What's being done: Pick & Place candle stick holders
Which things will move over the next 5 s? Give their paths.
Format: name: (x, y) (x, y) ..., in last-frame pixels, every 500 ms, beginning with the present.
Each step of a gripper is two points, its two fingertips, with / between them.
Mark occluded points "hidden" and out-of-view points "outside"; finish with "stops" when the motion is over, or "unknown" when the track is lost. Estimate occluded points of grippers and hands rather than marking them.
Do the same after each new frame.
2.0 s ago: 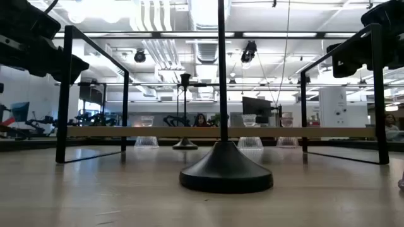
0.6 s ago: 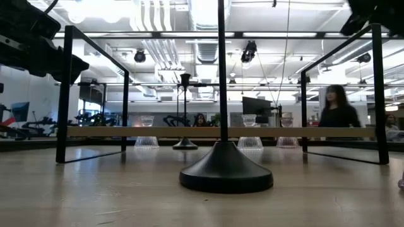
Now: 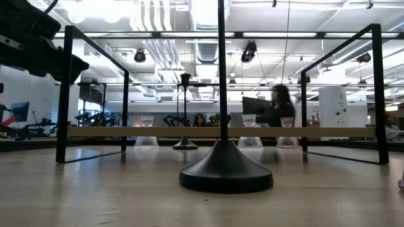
short black candlestick holder: (185, 112) (185, 112) (185, 112) (185, 112) (185, 112) (185, 112) (185, 112) (197, 95) (225, 53) (250, 49) (264, 67)
robot's right gripper: outside outside (216, 28)/(216, 28) (202, 74)/(202, 74) (196, 92)/(196, 93) (189, 93)/(189, 94) (181, 107)/(183, 108) (186, 90)/(186, 90) (217, 33)/(217, 34) (247, 32)/(247, 33) (258, 56)/(258, 56)

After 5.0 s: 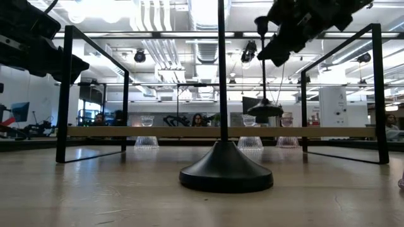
short black candlestick holder: (264, 67) (274, 78) (278, 83) (279, 82) (281, 81) (283, 80) stops
robot's right gripper: (258, 56)/(258, 56) (268, 70)/(268, 70) (271, 75)/(271, 75) (273, 75)/(273, 75) (276, 73)/(276, 73) (276, 72)/(276, 73) (277, 69)/(273, 76) (285, 62)/(280, 72) (323, 56)/(317, 65) (347, 65)/(344, 72) (351, 68)/(350, 73)

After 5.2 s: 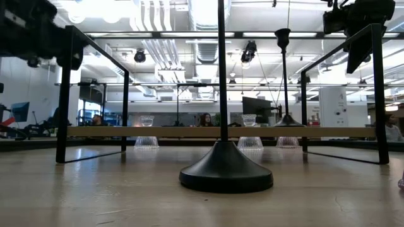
robot's left gripper: (93, 47)/(93, 46) outside outside outside outside outside outside outside outside outside outside
robot's right gripper: (351, 68)/(350, 73) (349, 69)/(349, 73) (349, 70)/(349, 73) (344, 69)/(344, 72) (340, 69)/(339, 71) (337, 68)/(336, 70) (327, 66)/(327, 68) stops

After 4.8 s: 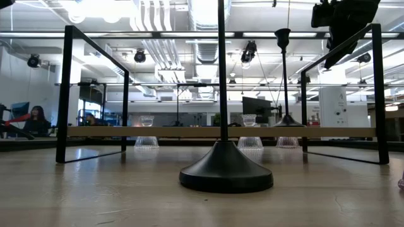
medium black candlestick holder: hidden hidden hidden (37, 0) (154, 6) (169, 31) (158, 51) (150, 66) (150, 76) stops
robot's left gripper: outside outside outside outside outside (169, 17)/(169, 17) (158, 38)/(158, 38) (150, 52)/(150, 52) (151, 60)/(151, 60) (154, 64)/(154, 64) (152, 64)/(152, 64)

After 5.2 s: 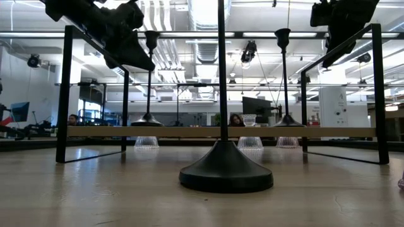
robot's left gripper: (152, 64)/(152, 64) (147, 64)/(147, 64) (147, 64)/(147, 64) (147, 63)/(147, 63) (146, 63)/(146, 63) (147, 63)/(148, 61) (147, 63)/(149, 60) (146, 63)/(149, 55) (125, 54)/(127, 44) (110, 14)/outside outside

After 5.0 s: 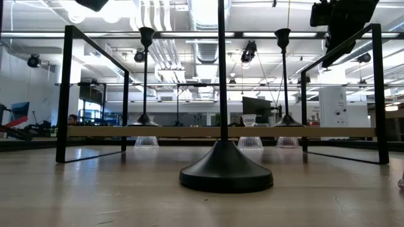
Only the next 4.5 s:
tall black candlestick holder: (223, 79) (223, 79) (223, 79) (229, 68) (248, 27) (236, 38) (224, 52) (223, 61) (222, 62) (221, 63)
robot's left gripper: outside (184, 8)/outside outside outside outside (232, 5)/(233, 5) (222, 25)/(222, 25) (224, 28)/(224, 28) (223, 29)/(223, 29) (220, 32)/(224, 28)

